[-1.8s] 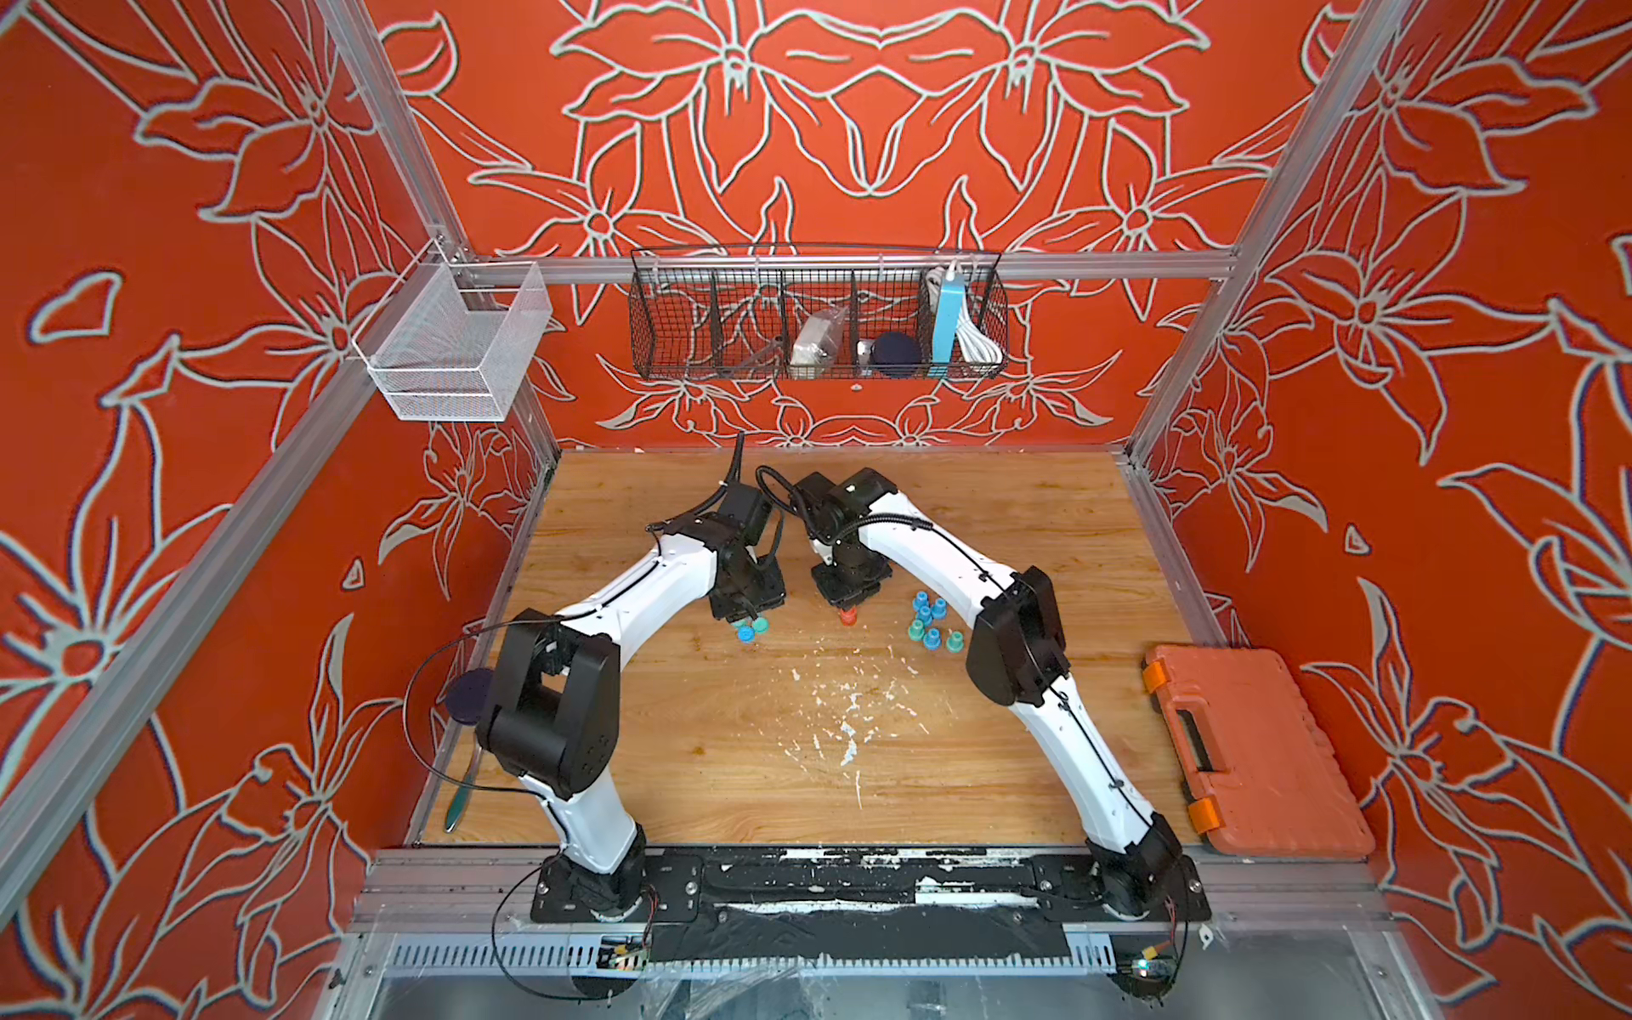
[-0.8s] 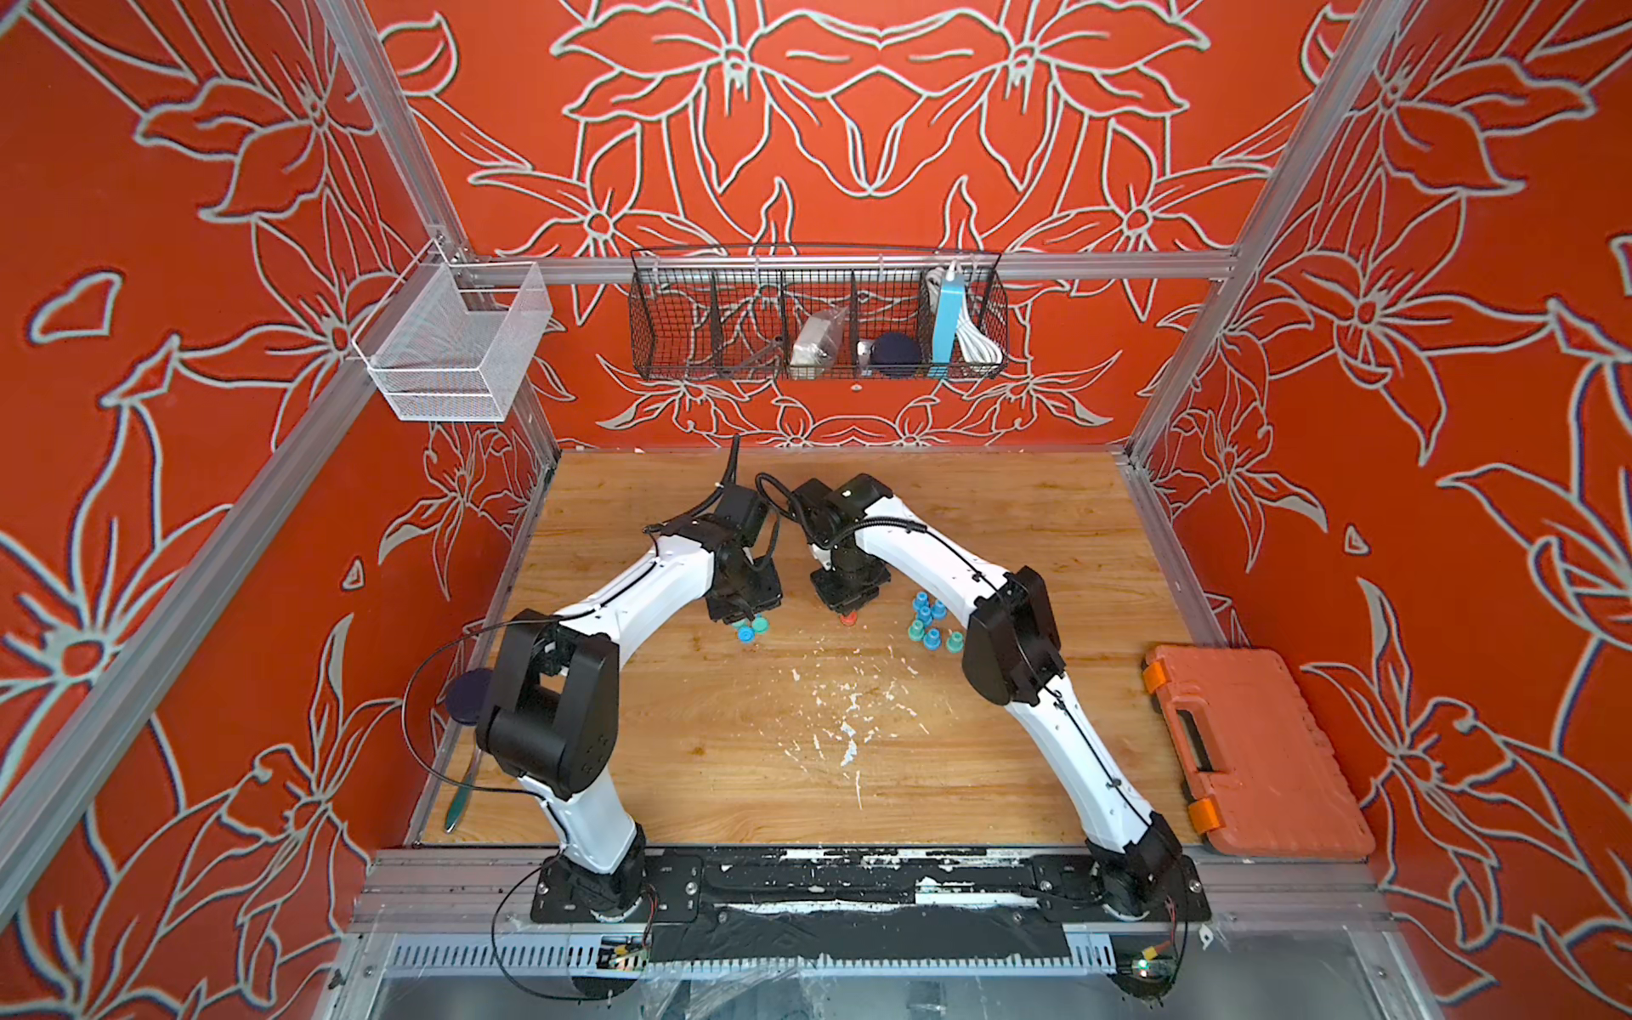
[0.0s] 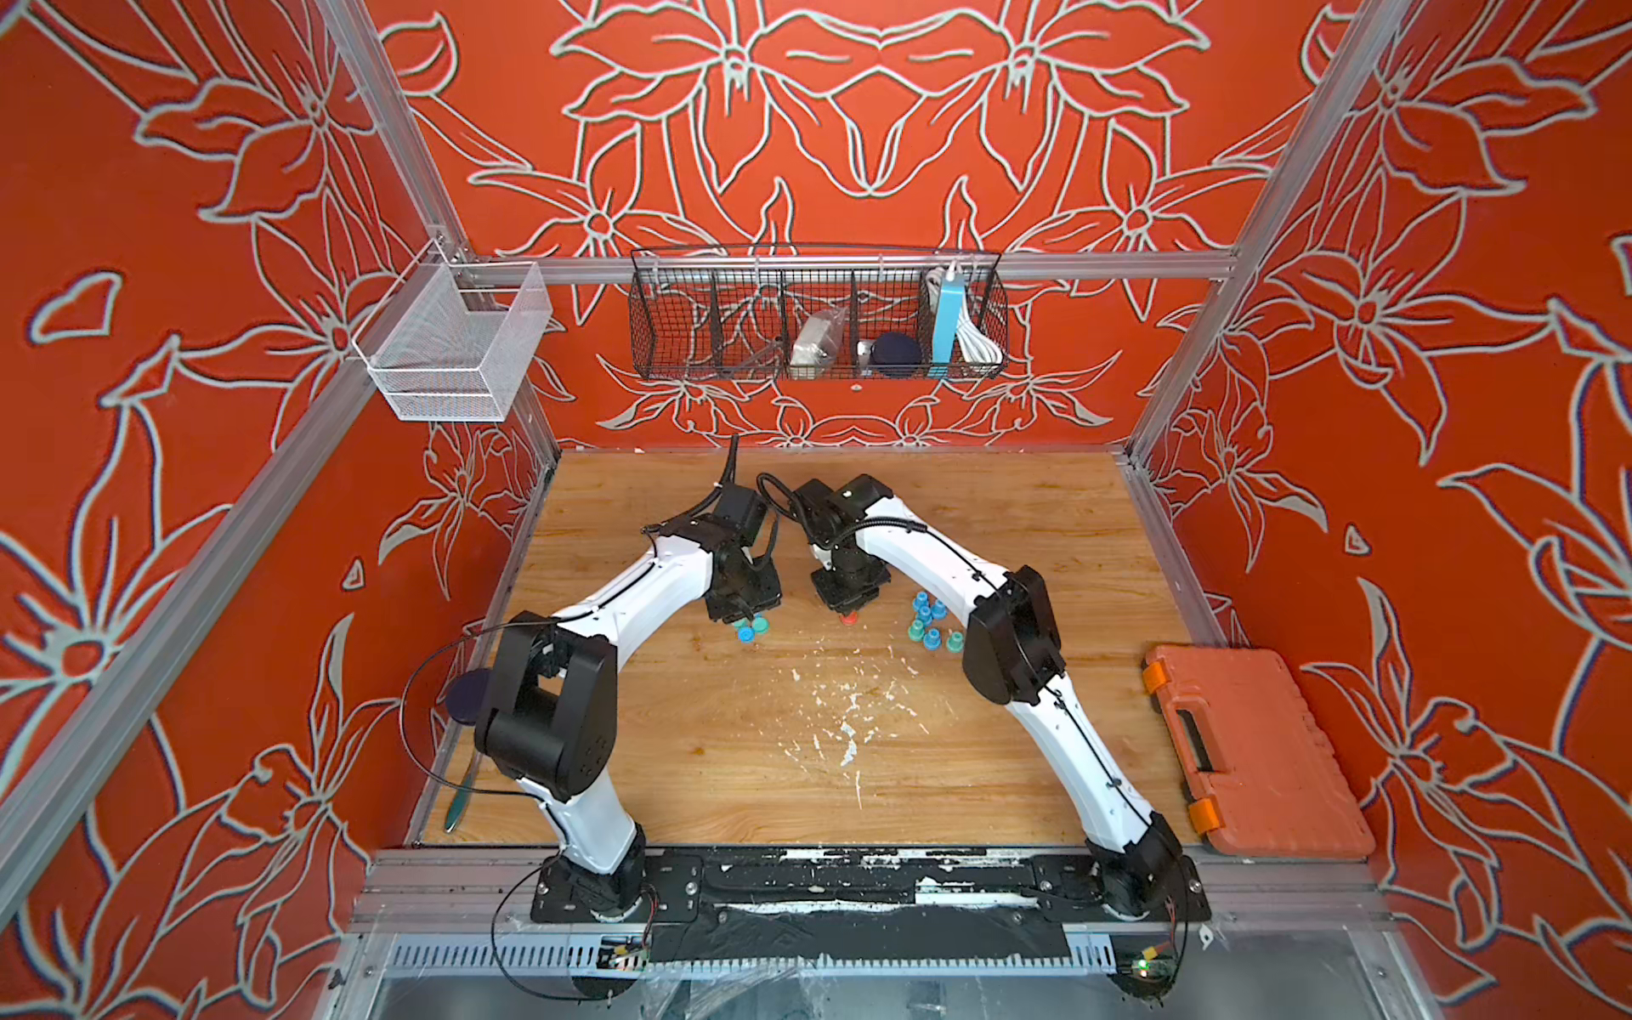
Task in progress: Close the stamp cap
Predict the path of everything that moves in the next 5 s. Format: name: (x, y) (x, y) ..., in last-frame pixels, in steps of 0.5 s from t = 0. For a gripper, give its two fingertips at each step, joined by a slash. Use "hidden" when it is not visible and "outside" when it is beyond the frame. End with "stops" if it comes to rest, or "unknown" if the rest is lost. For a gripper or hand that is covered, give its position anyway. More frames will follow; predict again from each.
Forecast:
small red stamp: (847, 615) (847, 615) (848, 613) (849, 612) (849, 612) (849, 612) (850, 598) (855, 577) (872, 553) stops
left gripper: (732, 620)/(760, 612) (732, 620)/(760, 612) (732, 620)/(760, 612) (732, 620)/(760, 612) (732, 620)/(760, 612) (732, 620)/(760, 612) (726, 624)/(754, 617) (718, 632)/(746, 625) (711, 645)/(739, 637) (711, 645)/(739, 637) (732, 609)/(760, 602)
right gripper: (836, 615)/(857, 609) (836, 612)/(857, 607) (838, 610)/(859, 605) (839, 606)/(859, 601) (839, 607)/(859, 602) (839, 611)/(859, 606) (840, 598)/(861, 593) (845, 577)/(865, 572) (862, 556)/(882, 551) (862, 558)/(882, 553) (898, 518)/(921, 513)

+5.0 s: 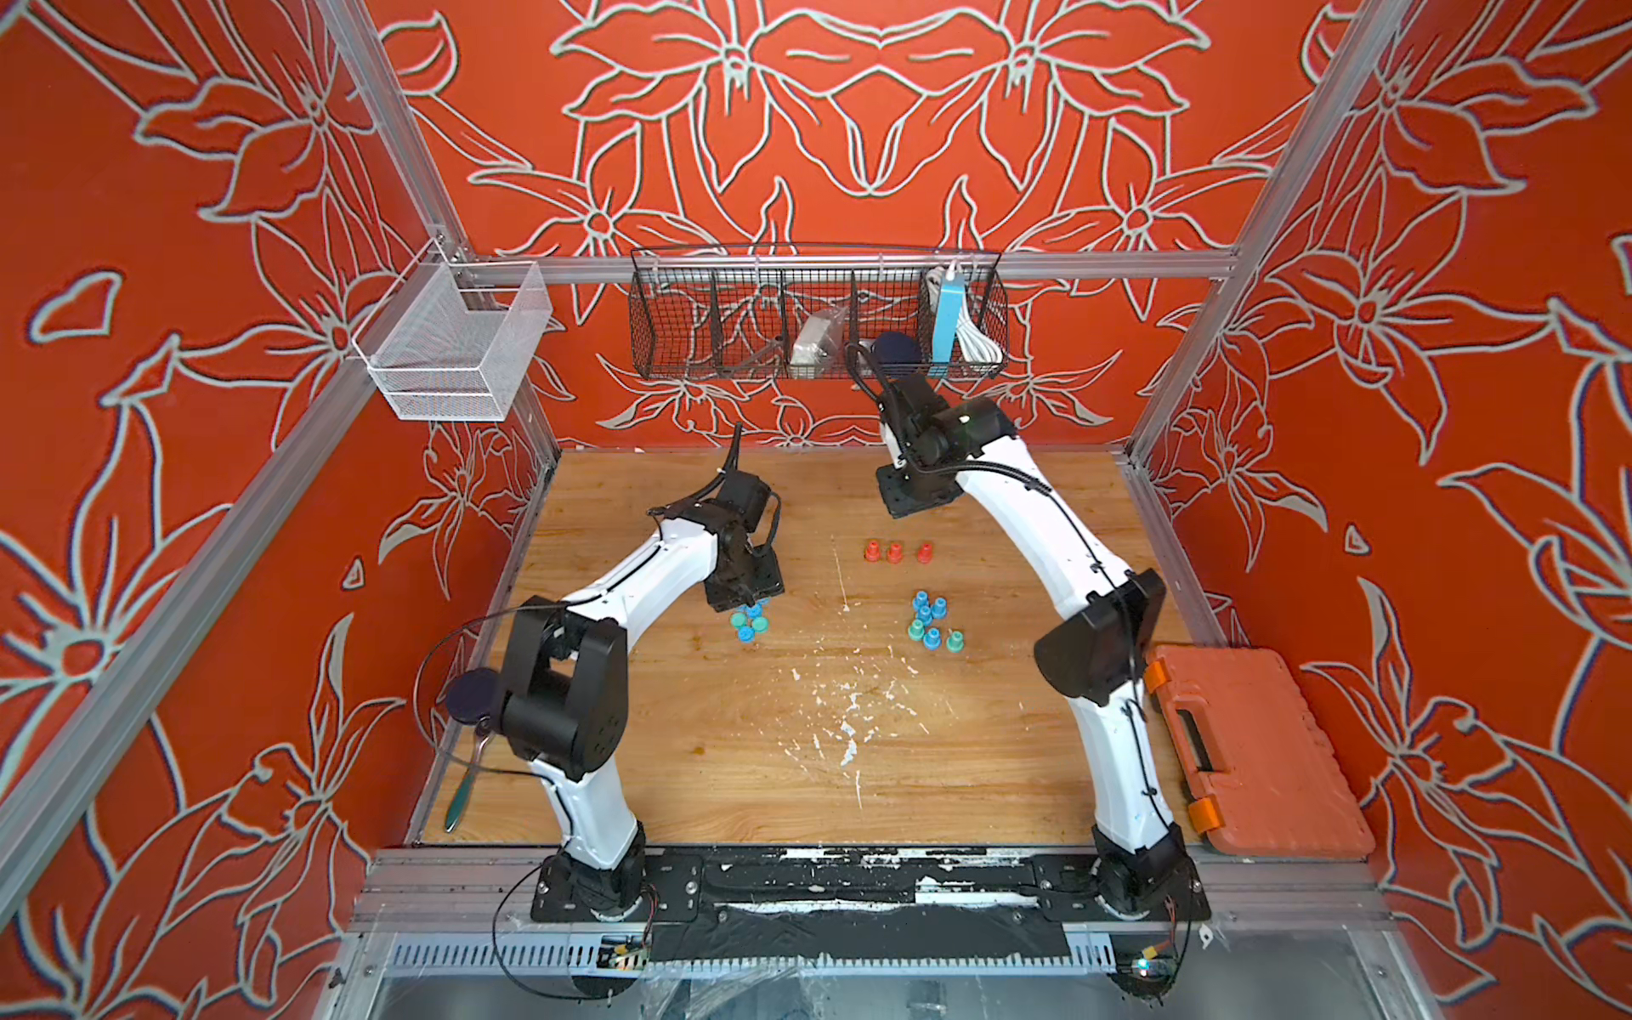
small blue stamp: hidden (762, 597) (762, 597) (762, 597) hidden (844, 632) stops
left gripper: (732, 609)/(760, 602) (750, 589)/(778, 584) (752, 592)/(778, 586) (755, 599)/(775, 594) (811, 615)/(831, 612) (839, 620)/(864, 617) (832, 613)/(857, 610) (811, 617)/(837, 614) (800, 615)/(826, 612) (792, 617)/(818, 612) (786, 617)/(812, 612)
right gripper: (898, 518)/(921, 513) (956, 551)/(979, 546) (964, 548)/(987, 543) (964, 551)/(987, 546) (972, 558)/(995, 553) (969, 581)/(992, 576) (949, 598)/(972, 593) (940, 603)/(962, 598) (934, 608)/(955, 605) (931, 609)/(950, 607) (931, 595)/(949, 593)

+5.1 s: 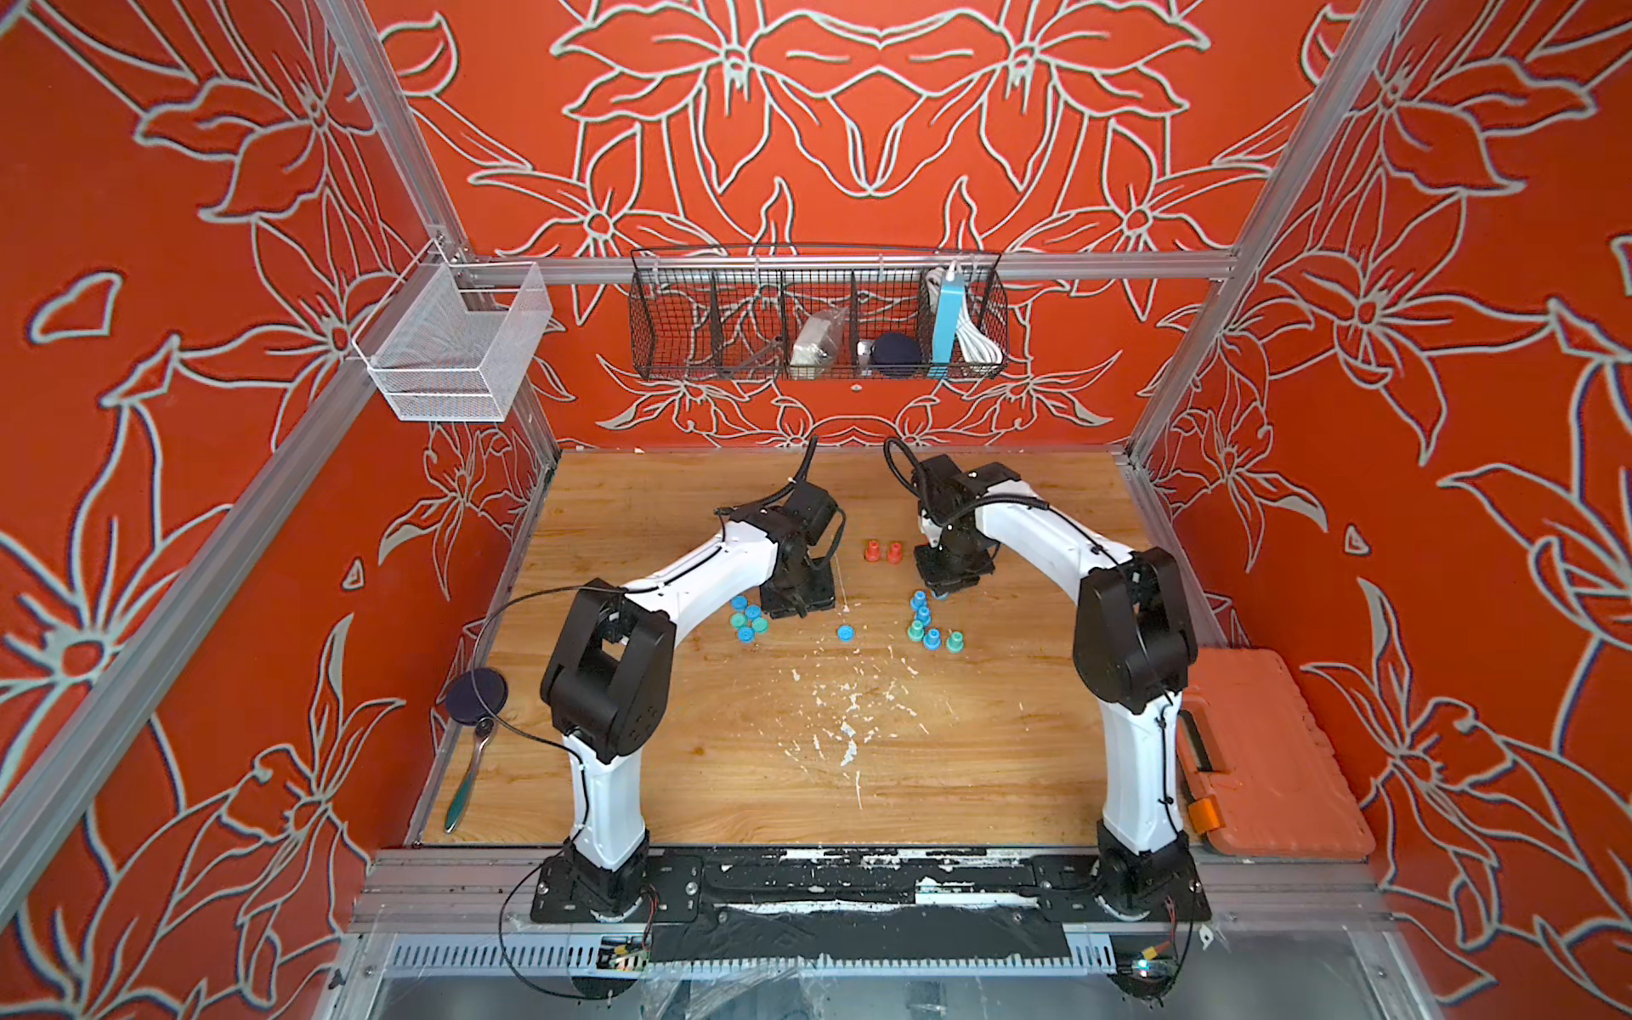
small blue stamp: (844, 632) (844, 632) (844, 632) (844, 632) (844, 632) (844, 632) (843, 633) (841, 635) (838, 634) (843, 623) (870, 582)
small blue stamp cap: (938, 592) hidden (847, 617) (846, 624) (844, 627) (844, 627) (844, 627) hidden hidden (843, 618) (870, 579)
left gripper: (785, 617)/(811, 612) (755, 625)/(780, 620) (745, 630)/(770, 625) (735, 633)/(761, 628) (731, 635)/(757, 630) stops
right gripper: (931, 592)/(949, 589) (844, 589)/(862, 584) (839, 617)/(857, 612) (838, 624)/(856, 619) (836, 628)/(854, 623) (836, 630)/(854, 625) (833, 634)/(854, 629) (830, 637)/(851, 632) (828, 636)/(849, 631) (833, 623)/(853, 618) (860, 582)/(880, 577)

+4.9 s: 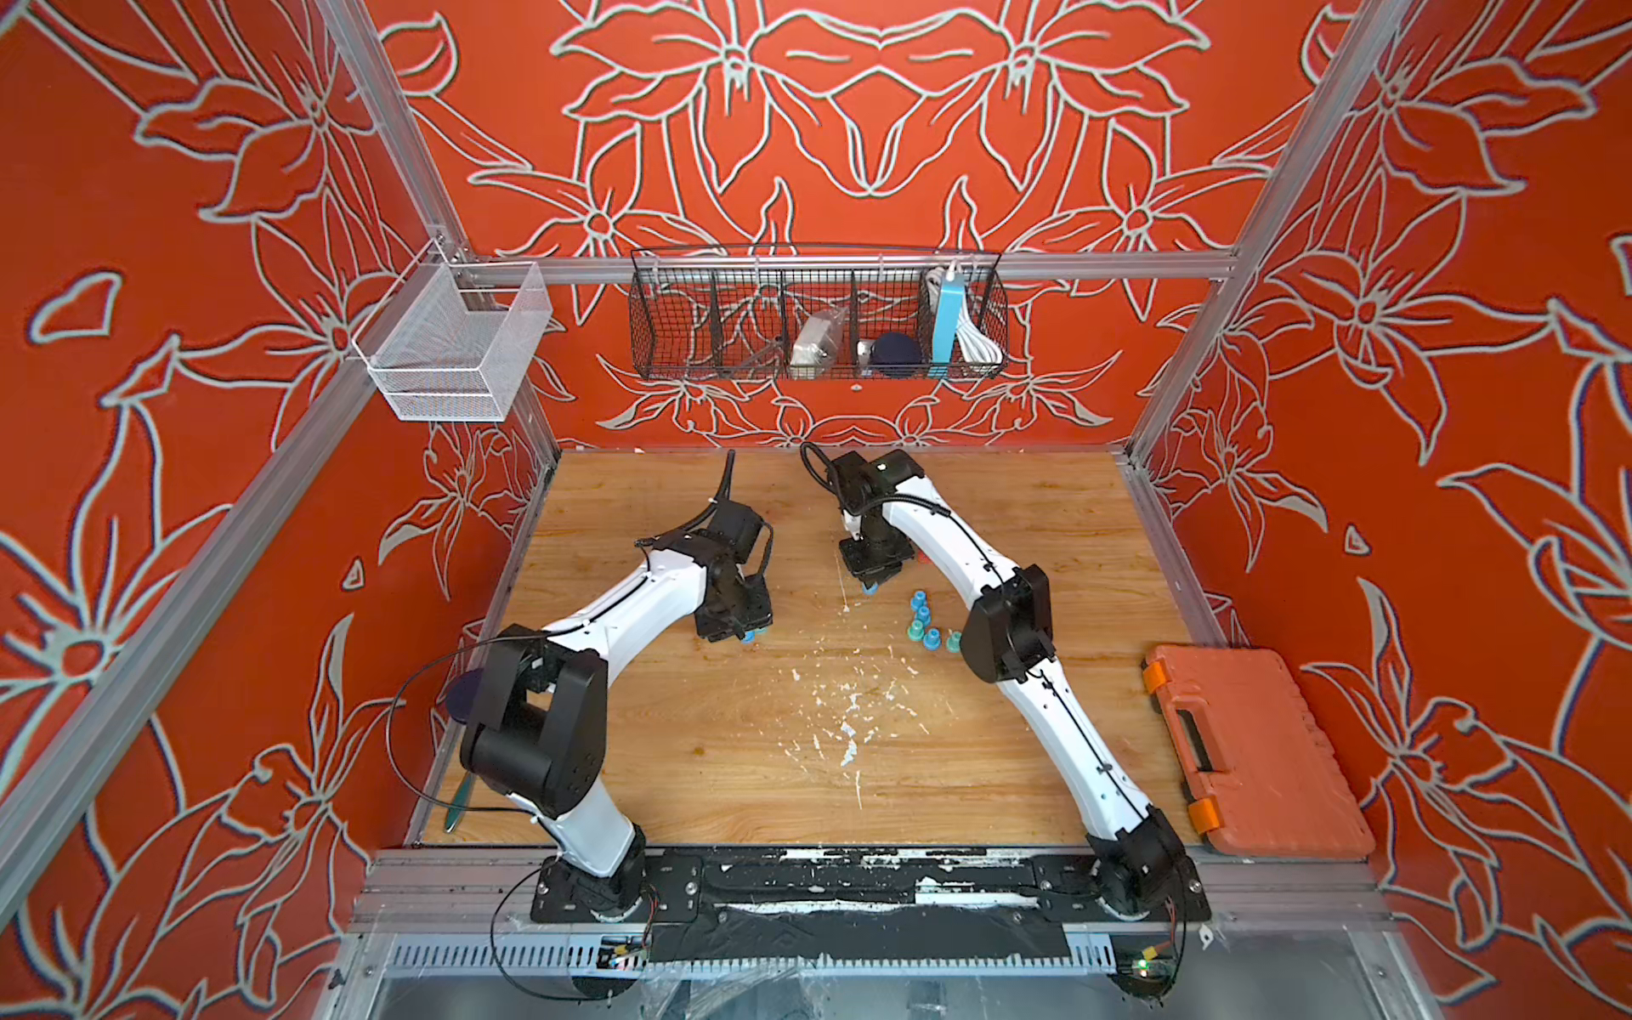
small blue stamp: hidden hidden hidden hidden hidden (739, 602) (739, 602) hidden hidden hidden (826, 630)
left gripper: (722, 637)/(747, 632) (719, 640)/(745, 635) (719, 640)/(745, 635) (717, 638)/(742, 633) (729, 623)/(754, 616) (732, 607)/(757, 600) (730, 606)/(752, 600) (735, 603)/(755, 598) (744, 597)/(764, 592) (807, 613)/(827, 611) (818, 631)/(839, 629)
right gripper: (859, 584)/(880, 579) (862, 574)/(882, 569) (862, 574)/(882, 569) (864, 569)/(886, 564) (907, 538)/(930, 533) (949, 543)/(972, 538) (956, 544)/(979, 539) (967, 544)/(990, 539) (986, 546)/(1009, 540) (1001, 553)/(1024, 548) (1002, 565)/(1025, 560)

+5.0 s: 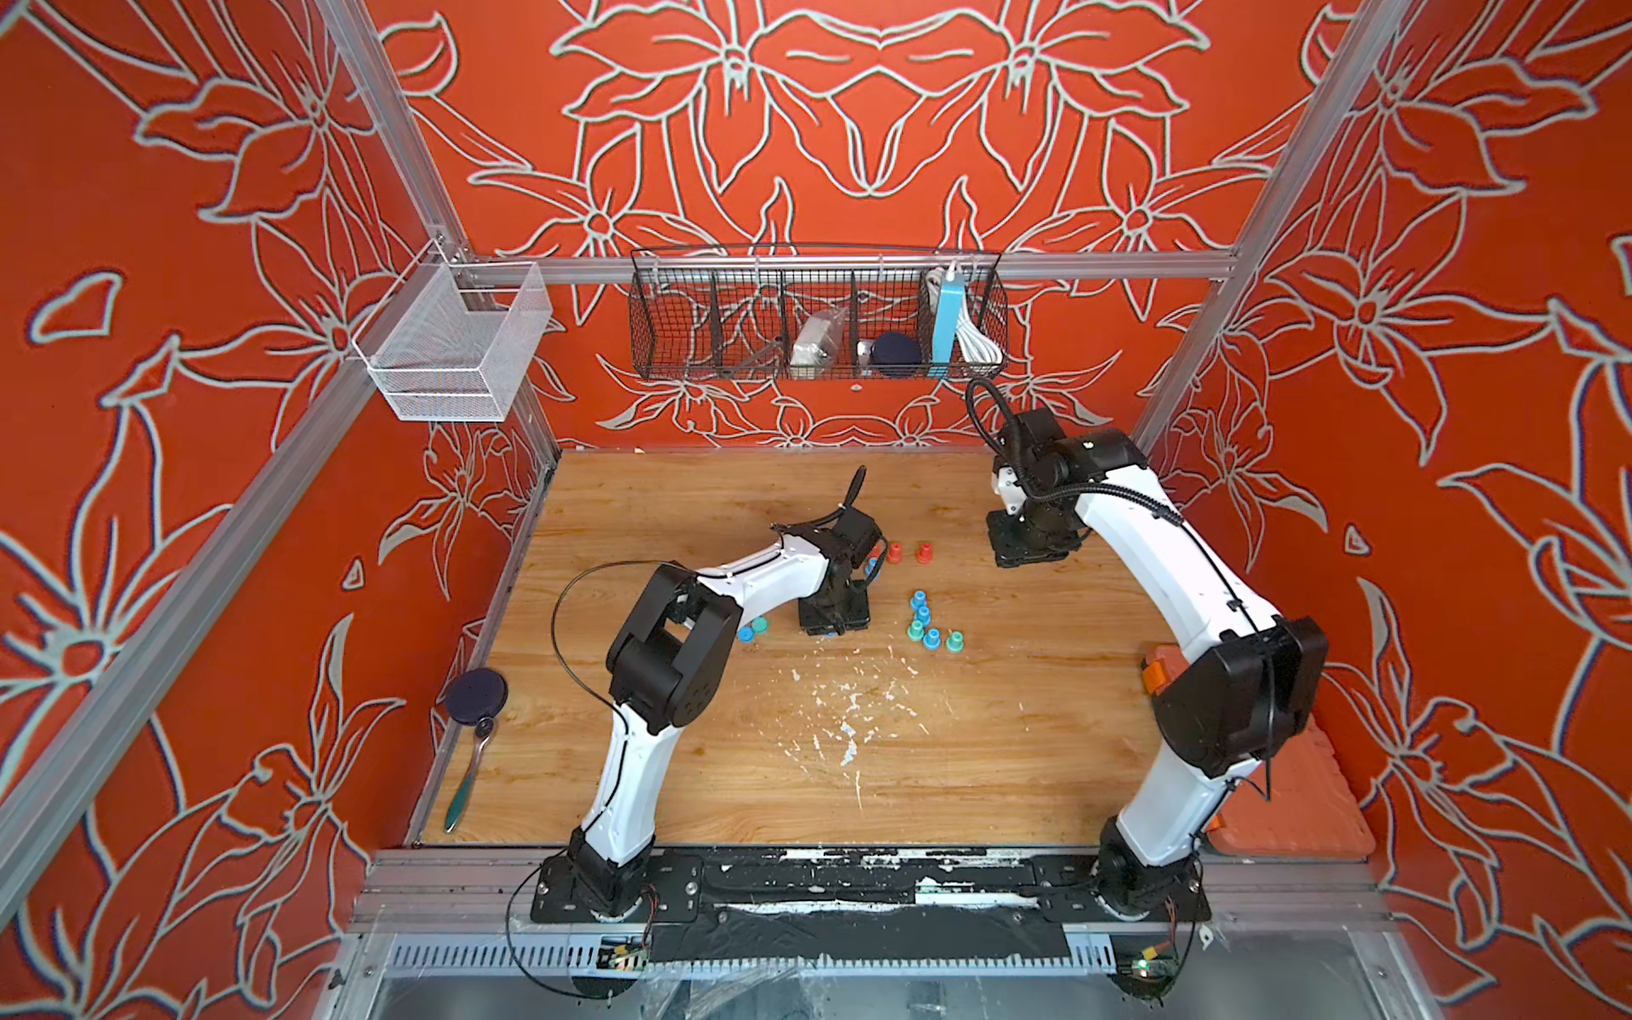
small blue stamp cap: (921, 597) (921, 597) (921, 597) (921, 597) (921, 597) (920, 597) (917, 597) (883, 568) (839, 605) (829, 621) (829, 624)
left gripper: (819, 632)/(839, 630) (807, 633)/(835, 630) (773, 652)/(799, 648) (742, 671)/(765, 666) (734, 673)/(757, 668) (731, 673)/(754, 668) (726, 673)/(749, 668) (716, 671)/(739, 666) (694, 682)/(717, 677) (684, 686)/(707, 681) (681, 688)/(704, 683)
right gripper: (1002, 566)/(1025, 561) (980, 573)/(1003, 568) (945, 580)/(968, 575) (913, 587)/(936, 582) (910, 590)/(933, 585) (910, 597)/(931, 594) (907, 595)/(927, 592) (873, 568)/(893, 563) (829, 605)/(850, 600) (819, 621)/(840, 616) (819, 622)/(839, 617)

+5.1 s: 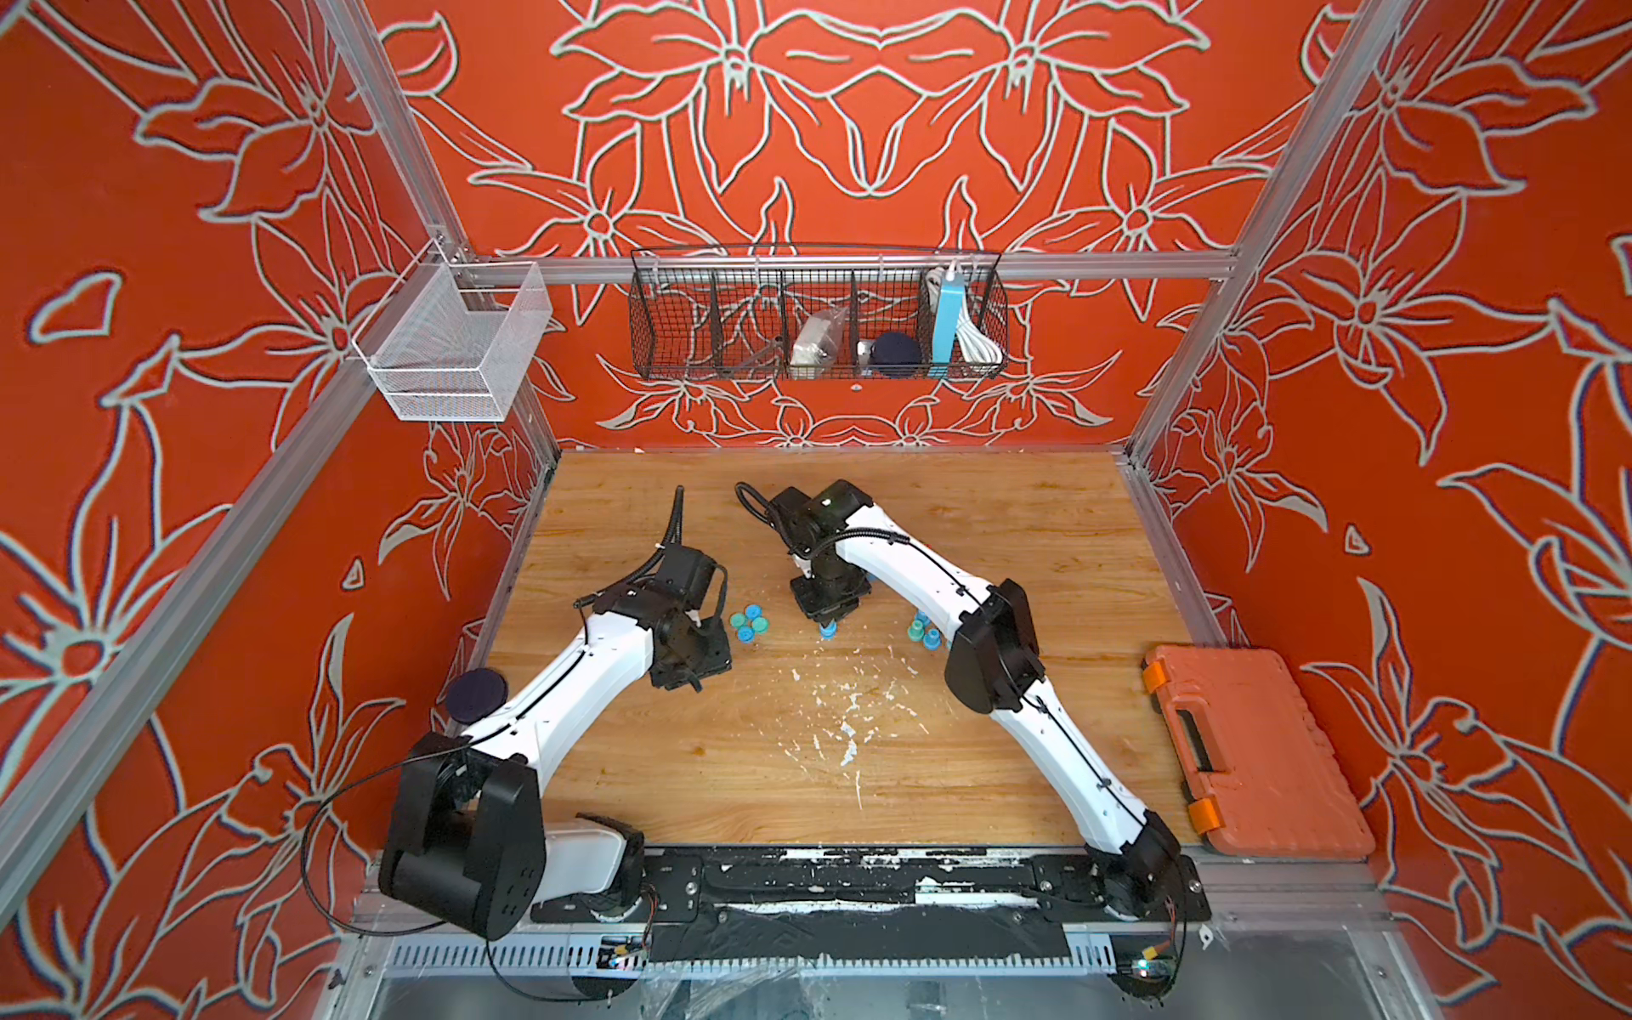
small blue stamp: (826, 630) (826, 630) (826, 630) (827, 630) (830, 630) (837, 629) (863, 616) (899, 586) (898, 571) stops
small blue stamp cap: (829, 625) (829, 625) (829, 625) (830, 625) (832, 625) (837, 624) (863, 611) (899, 581) (898, 566) stops
right gripper: (819, 622)/(839, 617) (819, 625)/(839, 619) (819, 625)/(839, 620) (819, 625)/(840, 620) (822, 625)/(842, 620) (827, 625)/(847, 620) (852, 614)/(872, 609) (887, 584)/(908, 579) stops

